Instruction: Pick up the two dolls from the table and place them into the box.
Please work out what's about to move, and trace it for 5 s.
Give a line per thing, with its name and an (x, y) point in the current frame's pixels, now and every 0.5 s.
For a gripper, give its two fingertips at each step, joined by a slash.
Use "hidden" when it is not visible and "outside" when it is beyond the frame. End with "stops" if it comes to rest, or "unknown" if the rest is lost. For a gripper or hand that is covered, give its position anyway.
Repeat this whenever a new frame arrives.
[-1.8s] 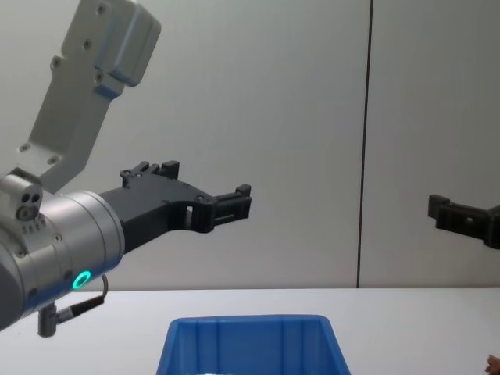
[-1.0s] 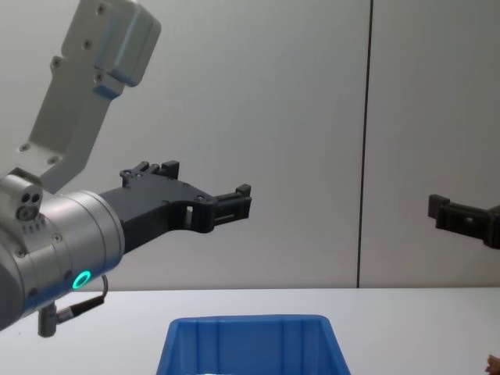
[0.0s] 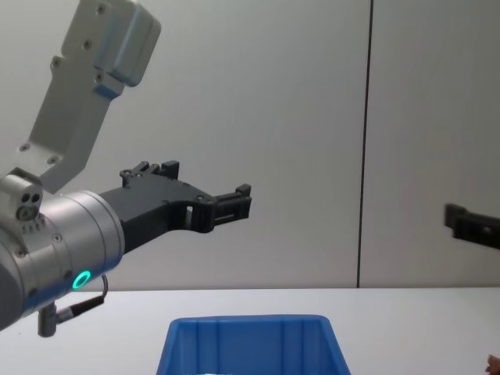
brown toy lion: (495, 369) (495, 369) (495, 369) (495, 369) (494, 367) (493, 361) (491, 336) (449, 294) (385, 275) (266, 340) hidden
right gripper: (450, 216)/(498, 198) outside outside outside outside outside (478, 342)/(498, 334) (433, 305)/(459, 296) (368, 268)/(400, 259) (271, 269)/(311, 259) (199, 272)/(252, 262)

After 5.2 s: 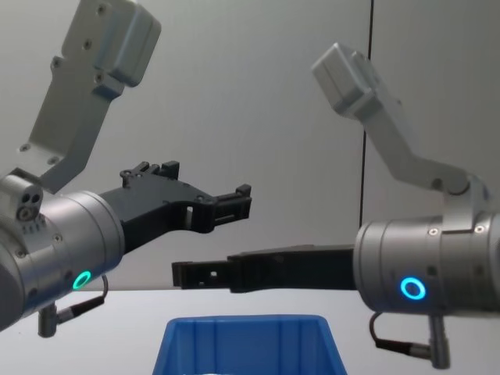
pink toy pig: hidden hidden hidden hidden hidden hidden hidden hidden (408, 367) (398, 339) (352, 293)
right gripper: (177, 275)/(237, 263) (263, 274)/(324, 259) (385, 289)/(445, 274) (434, 332)/(495, 315) (424, 373)/(488, 358) outside outside outside outside (384, 356)/(416, 345) (339, 308)/(370, 297)

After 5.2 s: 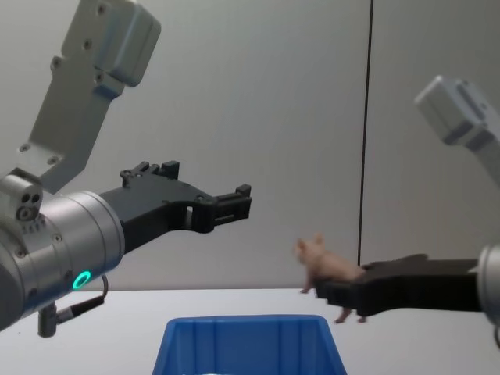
pink toy pig: (333, 275) (280, 358) (267, 373) stops
left gripper: (246, 198)/(173, 173) (246, 198)/(173, 173) (246, 198)/(173, 173) (239, 204)/(167, 179) (206, 233)/(135, 210) (166, 271)/(94, 250) (112, 353)/(38, 334) outside outside outside outside
right gripper: (320, 288)/(352, 277) (261, 306)/(294, 293) (248, 306)/(299, 287) (307, 271)/(359, 255) (390, 240)/(437, 224) (472, 210)/(498, 195) outside outside outside outside outside

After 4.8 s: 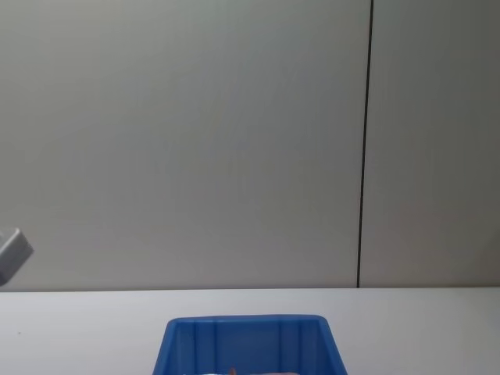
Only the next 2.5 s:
blue rubber duck: hidden (66, 357) (110, 305) (168, 301) (229, 323) (287, 372)
left gripper: outside (85, 371)/(60, 363) (129, 313)/(104, 306) (186, 311)/(164, 303) (242, 325)/(215, 314) (270, 337)/(230, 319)

